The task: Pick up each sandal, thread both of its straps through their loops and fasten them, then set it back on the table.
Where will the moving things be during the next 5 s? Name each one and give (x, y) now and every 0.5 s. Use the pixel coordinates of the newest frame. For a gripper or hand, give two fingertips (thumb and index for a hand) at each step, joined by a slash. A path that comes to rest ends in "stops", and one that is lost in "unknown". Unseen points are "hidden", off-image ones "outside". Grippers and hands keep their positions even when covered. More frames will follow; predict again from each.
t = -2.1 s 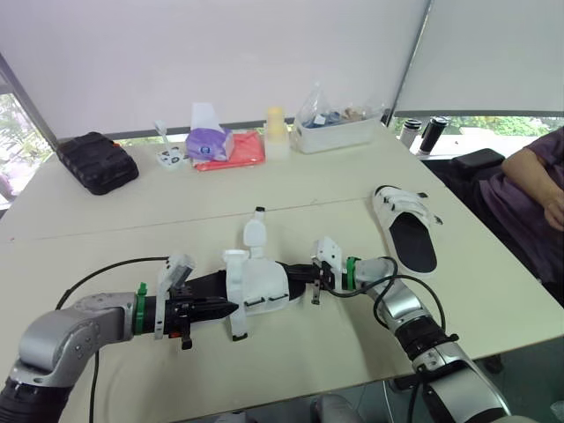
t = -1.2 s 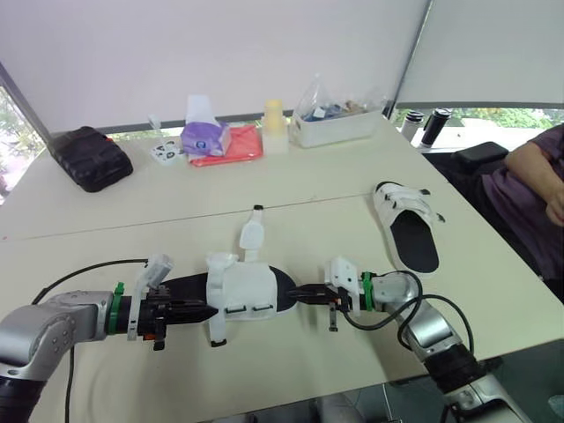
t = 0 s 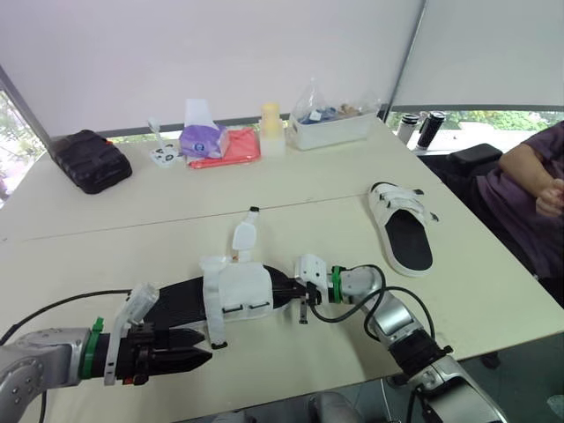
left gripper: (205, 337)/(212, 355) (209, 325)/(219, 343) (205, 328)/(215, 344) (204, 322)/(214, 337) (222, 323)/(226, 331) (232, 316)/(233, 319) (230, 296)/(230, 298) (228, 276)/(228, 278) (238, 272)/(238, 275) (238, 281)/(238, 283) (237, 296)/(237, 298)

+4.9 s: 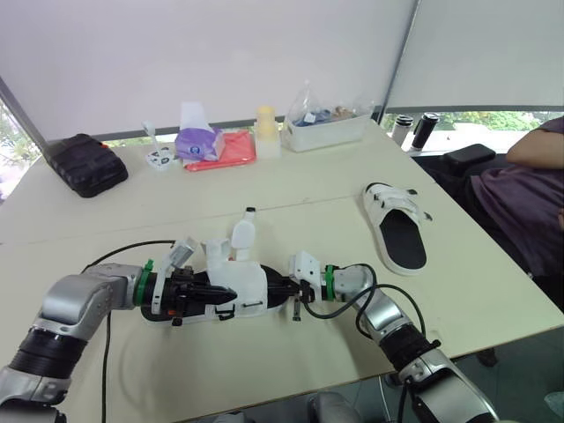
left gripper: (237, 294)/(237, 296) (236, 304)/(236, 307) (227, 305)/(234, 316) (219, 307)/(232, 325) (223, 315)/(237, 335) (231, 332)/(240, 346) (243, 336)/(245, 341) (257, 338)/(259, 342) (243, 290)/(245, 293) (228, 243)/(230, 245) (224, 223)/(227, 225)

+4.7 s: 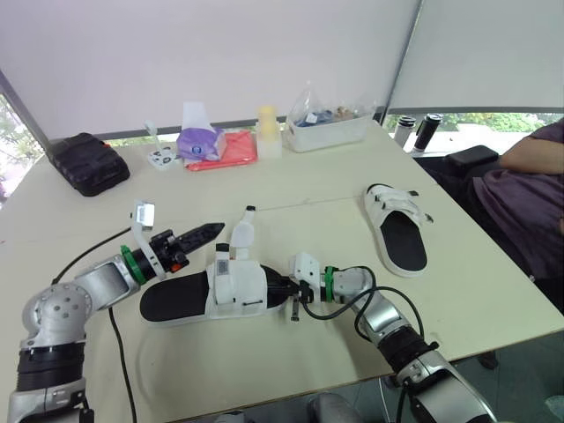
left gripper: (222, 224)/(225, 226) (226, 223)/(228, 225) (229, 222)/(232, 224) (233, 221)/(235, 224) (221, 222)/(224, 224) (215, 232)/(222, 235) (196, 227)/(218, 233) (213, 218)/(228, 222) (230, 208)/(239, 211) (243, 208)/(248, 210) (255, 210)/(257, 212)

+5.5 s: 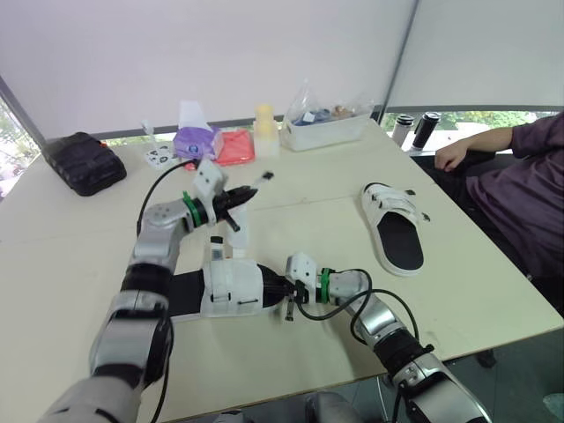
left gripper: (256, 188)/(258, 190) (242, 219)/(245, 210) (228, 251)/(232, 230) (213, 262)/(215, 248) (209, 272)/(223, 294) (206, 305)/(217, 337) (217, 311)/(224, 347) (228, 319)/(231, 342) (246, 303)/(246, 306) (262, 248)/(263, 250) (260, 258)/(261, 260)
hand on the left: (448, 169)/(440, 168) (452, 170)/(443, 169) (456, 171)/(447, 170) (470, 185)/(460, 187) (499, 219)/(487, 228) (511, 257)/(504, 262) (510, 252)/(494, 246) (486, 225)/(476, 223) (436, 183)/(430, 183) (440, 181)/(433, 179) (443, 185)/(436, 184)

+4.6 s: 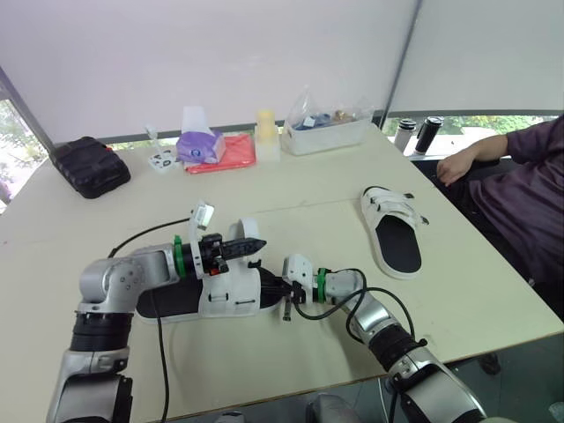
left gripper: (265, 241)/(266, 243) (258, 263)/(260, 264) (257, 269)/(258, 272) (257, 238)/(257, 241) (254, 257)/(254, 259) (253, 272)/(254, 274) (256, 276)/(257, 278) (260, 282)/(260, 284) (264, 283)/(264, 286) (264, 284)/(265, 287) (257, 278)/(270, 293)

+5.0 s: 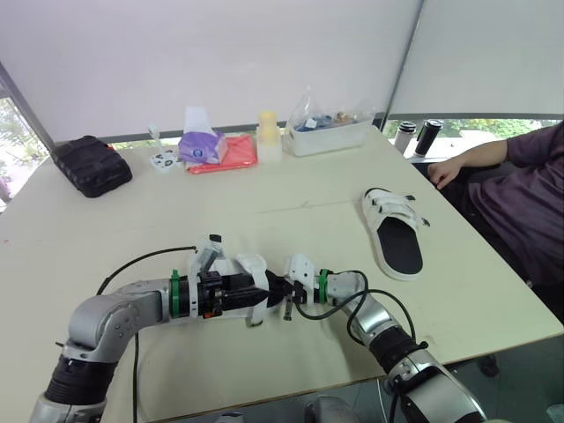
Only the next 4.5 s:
left gripper: (257, 278)/(270, 293) (256, 273)/(269, 289) (264, 284)/(272, 294) (272, 296)/(275, 299) (260, 277)/(261, 279) (247, 262)/(248, 264) (243, 265)/(244, 268) (243, 274)/(244, 276) (242, 283)/(243, 285) (246, 279)/(247, 281)
hand on the left: (440, 188)/(433, 184) (435, 184)/(428, 181) (435, 184)/(428, 181) (435, 184)/(428, 181) (434, 184)/(427, 180) (434, 184)/(427, 180) (441, 190)/(434, 185) (456, 203)/(449, 200) (471, 217)/(464, 214) (479, 221)/(469, 220)
hand on the right: outside outside outside outside outside (561, 232)/(562, 242) (557, 226)/(553, 234) (549, 208)/(529, 214) (541, 191)/(504, 193) (552, 197)/(514, 197)

